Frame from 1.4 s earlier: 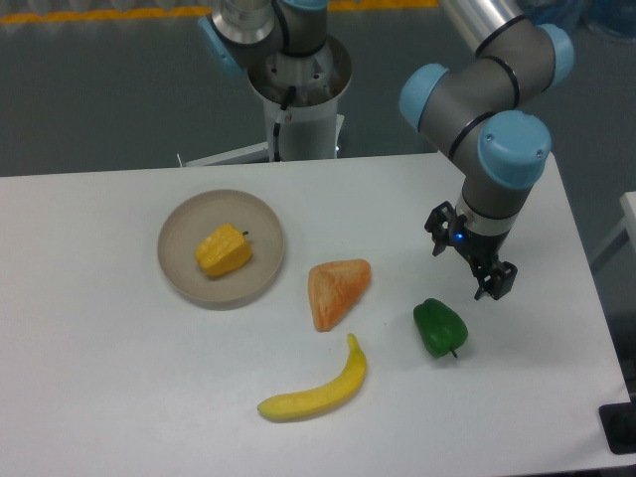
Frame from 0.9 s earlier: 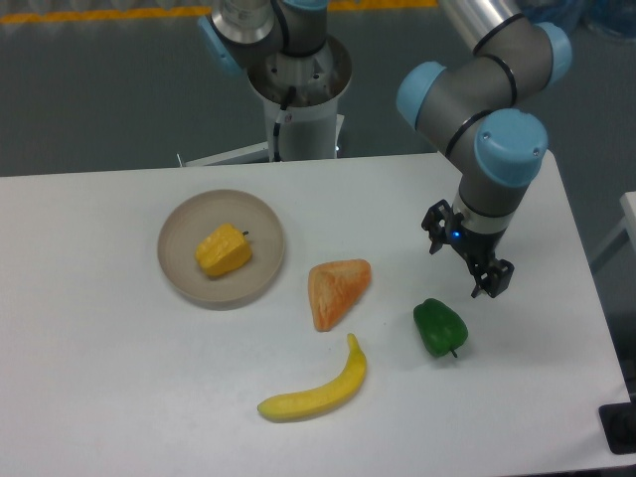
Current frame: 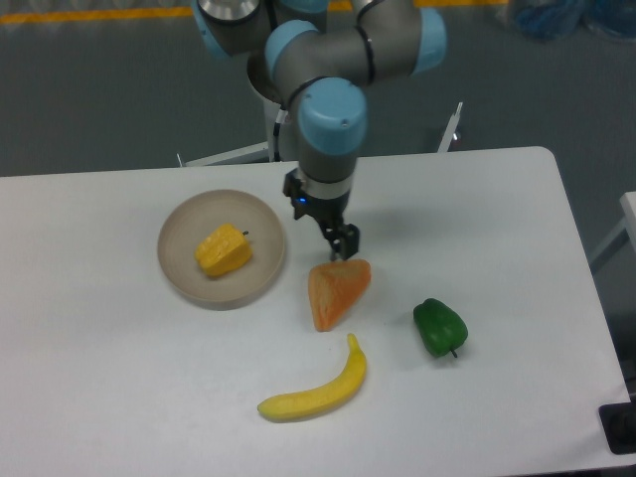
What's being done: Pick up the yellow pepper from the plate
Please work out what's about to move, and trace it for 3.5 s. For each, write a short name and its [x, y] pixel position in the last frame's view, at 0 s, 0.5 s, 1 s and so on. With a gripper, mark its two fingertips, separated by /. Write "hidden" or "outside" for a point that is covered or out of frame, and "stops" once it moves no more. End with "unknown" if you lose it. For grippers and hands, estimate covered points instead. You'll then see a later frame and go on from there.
yellow bell pepper: [223, 250] [223, 250] [223, 250] [229, 253] [255, 256] [352, 256] [420, 257] [446, 261]
gripper: [344, 257]/[309, 220] [255, 251]/[226, 213] [236, 261]/[206, 224] [223, 268]/[202, 244] [227, 263]/[223, 260] [346, 265]/[341, 262] [424, 260]/[419, 256] [446, 265]/[442, 262]

